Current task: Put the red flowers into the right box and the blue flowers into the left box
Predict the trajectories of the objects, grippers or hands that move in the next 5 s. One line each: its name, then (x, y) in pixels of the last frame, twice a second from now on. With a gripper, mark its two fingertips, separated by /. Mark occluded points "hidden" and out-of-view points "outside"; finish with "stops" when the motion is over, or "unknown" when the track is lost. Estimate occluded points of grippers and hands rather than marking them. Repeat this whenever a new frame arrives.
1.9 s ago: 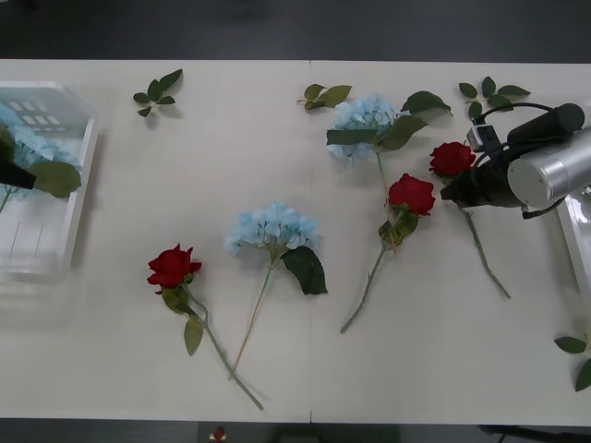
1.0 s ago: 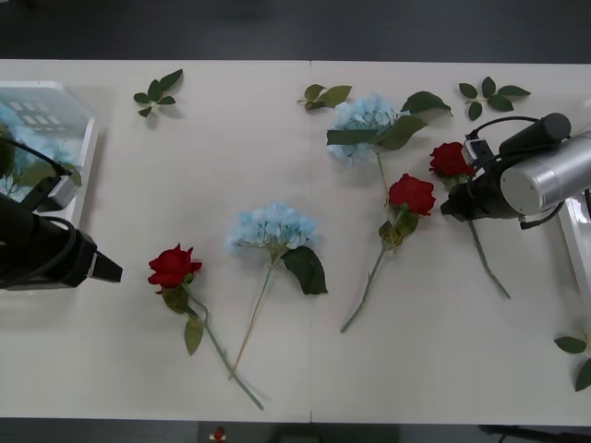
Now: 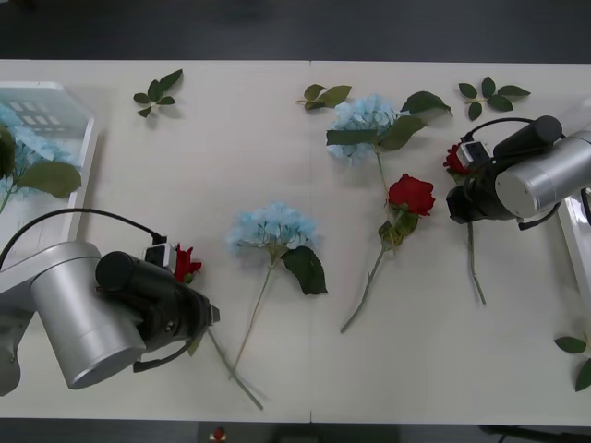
red rose: (468, 208) (506, 181) (528, 164) hidden hidden hidden hidden hidden hidden hidden hidden
red rose: (196, 312) (196, 312) (196, 312) (198, 311) (195, 303) (155, 277) (145, 203) (221, 161) (248, 118) (255, 102) (256, 102)
left gripper: (219, 309)/(209, 320) (222, 312)/(206, 324) (220, 315)/(200, 327) (211, 320)/(198, 328) (202, 317)/(198, 321) (164, 292)/(160, 295) (153, 208)/(151, 213) (235, 170)/(233, 177) (262, 124)/(262, 132) (271, 106)/(271, 115) (272, 106)/(272, 115)
right gripper: (462, 209)/(467, 206) (500, 183)/(505, 180) (523, 168)/(528, 165) outside outside outside outside (544, 164)/(563, 154) (488, 148)/(511, 130) (464, 170)/(475, 141) (425, 211)/(420, 183)

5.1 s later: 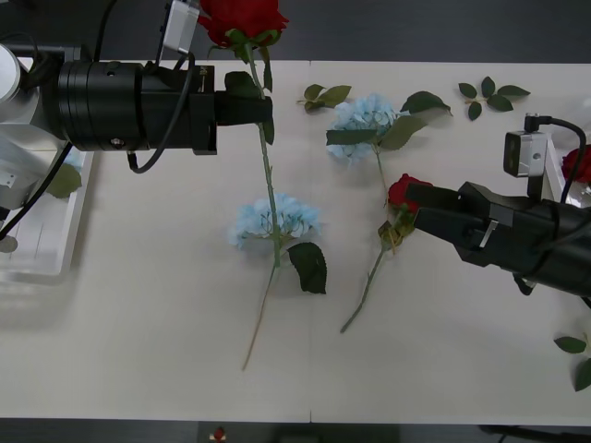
red rose: (256, 102) (256, 102) (256, 102) (255, 102) (255, 102) (256, 103) (258, 103) (312, 101) (441, 95) (560, 116) hidden
left gripper: (272, 106)/(272, 115) (272, 106)/(272, 115) (272, 106)/(272, 115) (272, 106)/(272, 115) (270, 104)/(272, 118) (268, 100)/(274, 123) (266, 96)/(276, 127) (243, 93)/(255, 129) (166, 150)/(182, 173) (185, 207)/(193, 216) (212, 254)/(218, 261)
right gripper: (415, 219)/(407, 192) (333, 209)/(341, 191) (269, 195)/(289, 180) (229, 189)/(256, 178) (222, 187)/(246, 178) (228, 182)/(245, 175) (234, 178)/(243, 172) (297, 170)/(301, 165) (437, 160)/(440, 155) outside outside

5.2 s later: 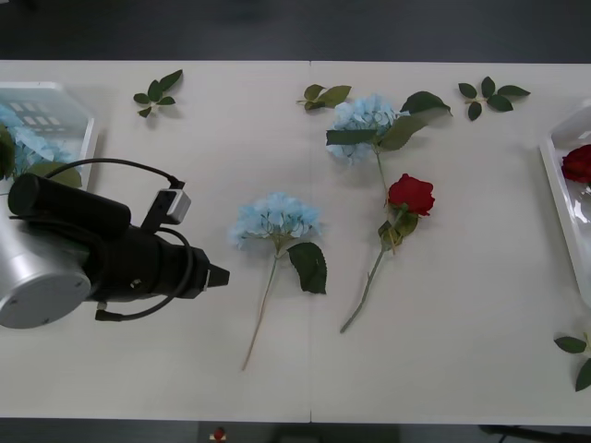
blue hydrangea: (277, 257) (277, 257) (277, 257) (277, 257) (277, 257) (277, 255) (268, 242) (212, 183) (109, 115) (32, 83) hidden
left gripper: (223, 272)/(229, 279) (242, 276)/(250, 282) (252, 274)/(268, 280) (262, 272)/(286, 278) (264, 271)/(284, 277) (270, 270)/(276, 272) (260, 259)/(266, 261) (204, 209)/(210, 212) (100, 146)/(106, 149) (18, 113)/(23, 115) outside
right gripper: outside outside outside outside outside (498, 178)/(521, 166) (432, 192)/(455, 186) (387, 207)/(415, 213) (366, 226)/(399, 235) (366, 234)/(399, 244) (368, 240)/(400, 250)

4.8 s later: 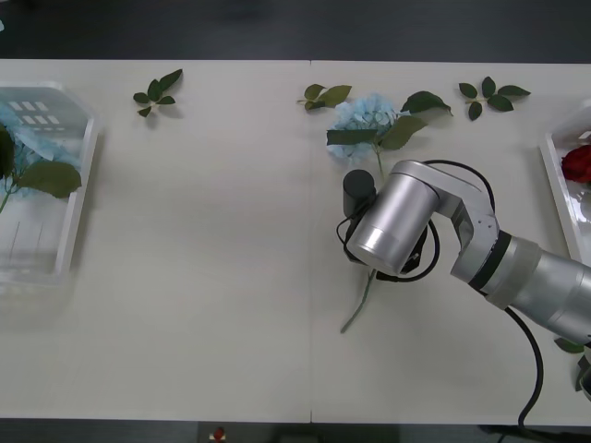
blue hydrangea: hidden (3, 134) (5, 155) stops
red rose: (392, 237) (392, 237) (392, 237) (388, 235) (397, 222) (453, 214) (450, 237) stops
blue hydrangea: (376, 152) (376, 152) (376, 152) (372, 150) (367, 141) (401, 131) (416, 148) stops
left gripper: outside outside outside outside outside outside (52, 124)/(44, 165) (109, 142)/(94, 183) (139, 138)/(128, 182) (151, 137)/(141, 182) (151, 137)/(141, 182)
right gripper: (368, 239)/(400, 249) (368, 241)/(400, 251) (373, 245)/(393, 252) (376, 243)/(387, 247) (389, 232)/(394, 234) (443, 227)/(451, 229) (437, 235)/(457, 239) (429, 222)/(457, 228) (452, 210)/(472, 217) (450, 209)/(470, 216) (435, 213)/(459, 220)

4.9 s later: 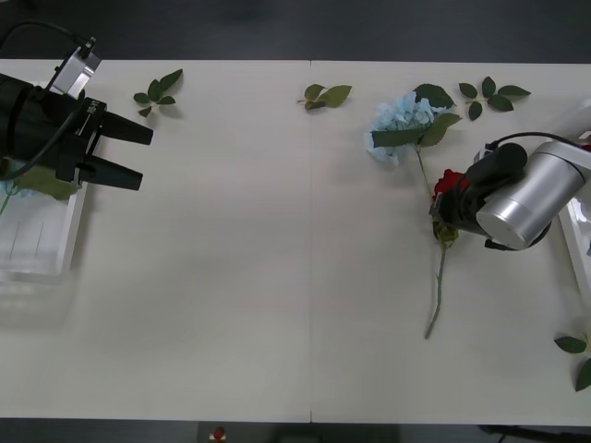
red rose: (448, 237) (449, 237) (461, 237) (500, 218) (551, 186) (587, 162) hidden hidden hidden hidden hidden
blue hydrangea: (416, 148) (416, 148) (420, 148) (426, 143) (432, 139) stops
right gripper: (432, 213)/(460, 221) (445, 214)/(458, 218) (454, 212)/(462, 215) (492, 195)/(499, 197) (545, 170)/(551, 171) (585, 153)/(589, 155) outside outside outside (573, 168)/(588, 161) (538, 150)/(558, 142)

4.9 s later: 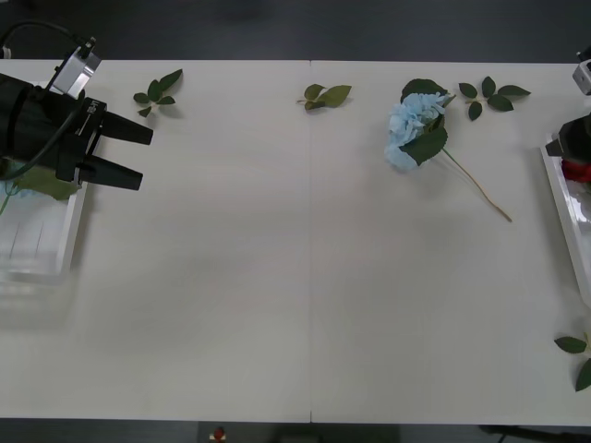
blue hydrangea: (435, 143) (435, 143) (435, 143) (435, 143) (435, 143) (431, 144) (430, 142) (439, 118) (424, 81) (381, 49) (308, 40)
left gripper: (151, 137)/(141, 182) (151, 137)/(141, 182) (151, 137)/(141, 182) (151, 137)/(141, 182) (151, 137)/(141, 182) (151, 137)/(141, 182) (151, 137)/(141, 182) (151, 137)/(141, 182) (152, 137)/(141, 182) (160, 138)/(146, 183) (198, 143)/(184, 183)
right gripper: (547, 150)/(566, 141) (504, 154)/(525, 143) (462, 158)/(483, 146) (428, 163)/(450, 149) (431, 171)/(454, 157) (433, 173)/(452, 161) (437, 168)/(447, 162) (447, 144)/(452, 140) (428, 106)/(430, 100) (377, 74)/(379, 67) (300, 68)/(302, 61)

